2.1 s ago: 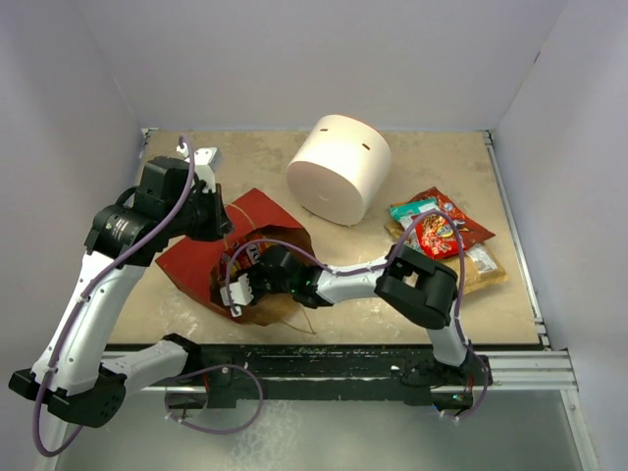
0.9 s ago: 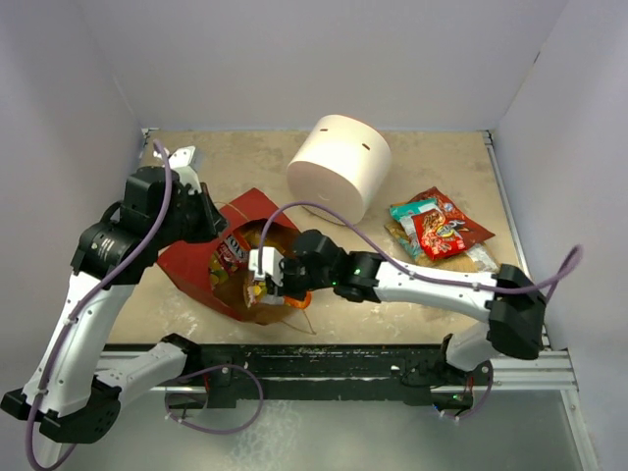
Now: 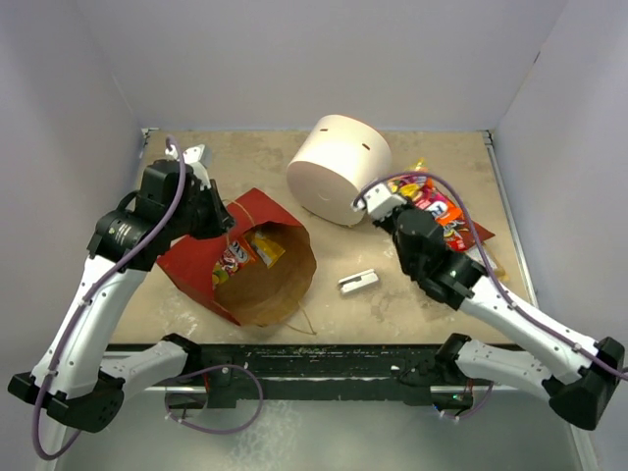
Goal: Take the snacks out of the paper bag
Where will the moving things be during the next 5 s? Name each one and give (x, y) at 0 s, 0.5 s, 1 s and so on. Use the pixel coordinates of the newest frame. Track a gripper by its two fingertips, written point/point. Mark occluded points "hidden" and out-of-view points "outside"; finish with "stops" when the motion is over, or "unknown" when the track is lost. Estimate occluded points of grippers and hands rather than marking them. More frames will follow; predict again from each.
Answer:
orange Fox's candy packet: (425, 194) (469, 212) (486, 228) (462, 219) (459, 222) hidden hidden (512, 249) (517, 250) (517, 244) hidden
robot's left gripper: (235, 221)/(235, 221) (240, 219)/(240, 219) (238, 220)/(238, 220) (238, 221)/(238, 221) (239, 221)/(239, 221) (240, 221)/(240, 221) (234, 220)/(234, 220) (227, 225)/(227, 225) (230, 229)/(230, 229) stops
robot's right gripper: (403, 197)/(404, 197) (463, 198)/(464, 198) (469, 224)/(470, 224) (449, 224)/(450, 224) (445, 229)/(447, 228) (429, 243)/(453, 229) (414, 226)/(444, 206) (408, 206)/(441, 193) (457, 209)/(493, 208) (480, 246)/(512, 245) (501, 243)/(507, 243)

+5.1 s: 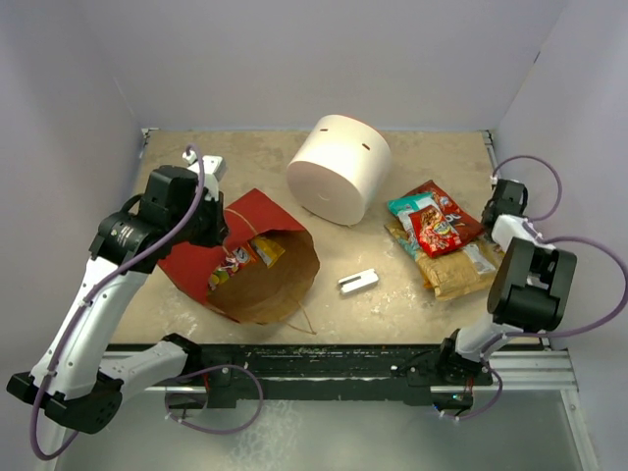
orange Fox's candy packet: hidden hidden (461, 249) (450, 254) (450, 260) (450, 257) (452, 253) stops
robot's left gripper: (229, 231)/(229, 231) (233, 229)/(233, 229) (239, 223)/(239, 223) (233, 225)/(233, 225) (230, 226)/(230, 226) (225, 228)/(225, 228) (223, 242)/(223, 242) (224, 244)/(224, 244) (225, 249)/(225, 249) (228, 250)/(228, 250) (221, 251)/(221, 251)
robot's right gripper: (504, 239)/(507, 239) (475, 227)/(479, 227) (456, 234)/(460, 235) (433, 238)/(447, 242) (414, 238)/(436, 246) (418, 223)/(444, 225) (346, 238)/(362, 217) (260, 316)/(257, 286) (232, 295)/(228, 268) (220, 285)/(217, 261) (223, 259)/(223, 258)

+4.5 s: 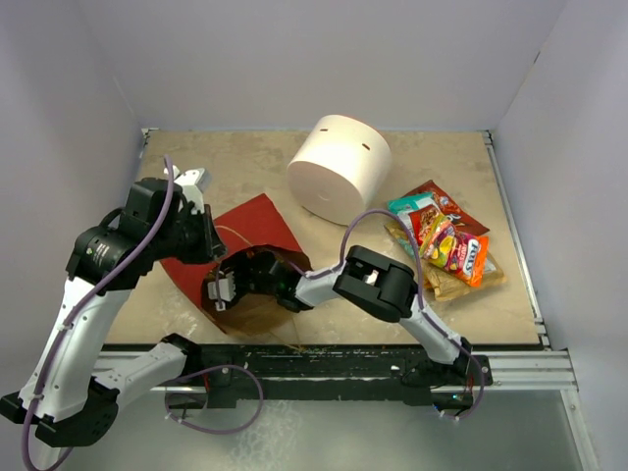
orange Fox's candy packet: hidden hidden (234, 251) (243, 280) (251, 285) (255, 281) (255, 279) (253, 286) (254, 299) (287, 259) (343, 174)
small yellow snack packet: hidden hidden hidden (271, 260) (272, 261) (272, 261) (272, 260) (272, 256) (272, 251) (272, 247) (272, 244)
robot's left gripper: (228, 250)/(228, 250) (220, 252)/(220, 252) (219, 246)/(219, 246) (224, 241)/(224, 241) (226, 239)/(226, 239) (230, 241)/(230, 241) (234, 239)/(234, 239) (234, 238)/(234, 238) (236, 229)/(236, 229) stops
robot's right gripper: (220, 282)/(218, 259) (222, 259)/(222, 258) (223, 262)/(223, 262) (244, 295)/(244, 295) (257, 306)/(255, 286) (266, 311)/(259, 289) (270, 314)/(264, 292) (258, 295)/(257, 290) (262, 298)/(262, 297) (283, 281)/(283, 281) (381, 160)/(381, 160)

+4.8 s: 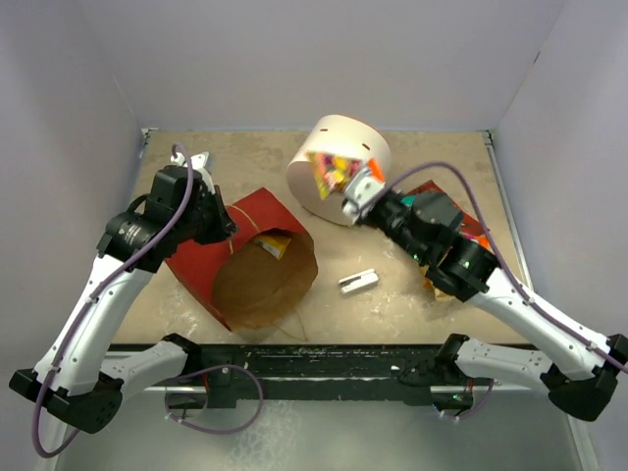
red paper bag: (241, 260) (241, 257) (241, 255) (241, 255) (241, 255) (241, 255) (242, 255) (242, 256) (232, 255) (224, 259) (222, 262)
orange Fox's candy packet: (343, 174) hidden hidden hidden (418, 181) (415, 177) stops
small yellow snack packet: (272, 244) (272, 242) (272, 240) (272, 240) (272, 240) (272, 240) (272, 241) (273, 241) hidden (238, 235) (237, 235)
robot's left gripper: (237, 228)/(237, 228) (240, 222)/(240, 222) (242, 223)/(242, 223) (241, 223)/(241, 223) (236, 222)/(236, 222) (236, 221)/(236, 221) (236, 220)/(236, 220) (235, 231)/(235, 231) (232, 242)/(232, 242) (233, 234)/(233, 234) (232, 224)/(232, 224)
robot's right gripper: (349, 182)/(349, 182) (427, 172)/(427, 172) (441, 173)/(441, 173) (426, 187)/(432, 184) (415, 163)/(443, 158) (374, 193)/(399, 184) (283, 270)/(290, 238) (248, 283)/(259, 254) (240, 259)/(257, 234) (247, 253)/(261, 230) (228, 262)/(234, 234)

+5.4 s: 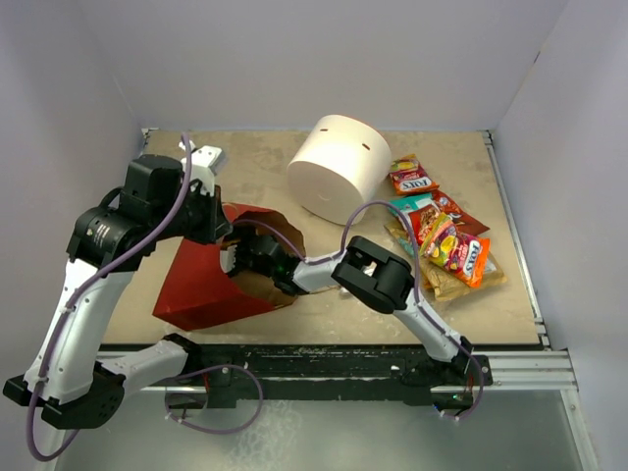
red paper bag: (228, 269) (228, 267) (230, 268) (251, 262) (271, 252) (257, 251) (256, 251) (251, 254) (225, 264) stops
small yellow snack packet: hidden (230, 240) (234, 252) (298, 199) (351, 158) (356, 155) (360, 160) (395, 163) (424, 161) (423, 197) (417, 201)
robot's left gripper: (232, 227)/(232, 227) (227, 228)/(227, 228) (222, 223)/(222, 223) (233, 199)/(233, 199) (247, 185)/(247, 185) (220, 243)/(220, 243) (178, 250)/(200, 237) (159, 254)/(189, 236) (153, 284)/(180, 263) (149, 280)/(180, 256) (137, 281)/(169, 255)
robot's right gripper: (226, 252)/(228, 229) (235, 243)/(236, 240) (242, 254)/(242, 252) (296, 215)/(298, 213) (368, 160)/(371, 159) (360, 168)/(362, 167) (360, 171)/(362, 170) (397, 177)/(399, 177) (426, 166)/(428, 166) (416, 188)/(418, 188) (406, 190)/(422, 192)

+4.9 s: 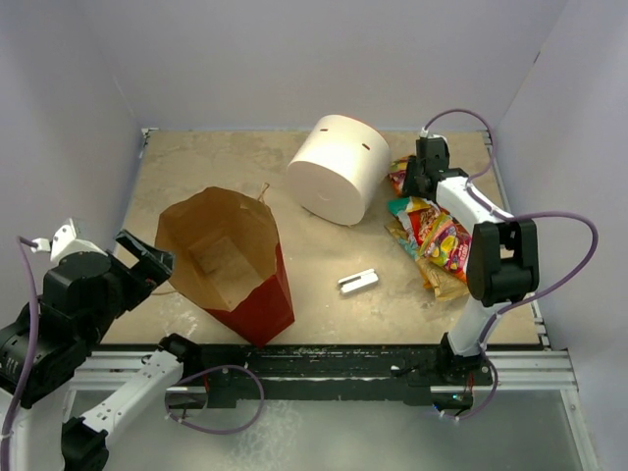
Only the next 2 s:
robot's left gripper: (140, 279)/(173, 254) (121, 280)/(154, 253) (82, 203)/(126, 183) (164, 129)/(209, 123) (120, 149)/(167, 149)
robot's right gripper: (408, 190)/(421, 192) (401, 189)/(432, 192) (403, 158)/(439, 162) (431, 156)/(471, 146) (494, 141)/(544, 146)

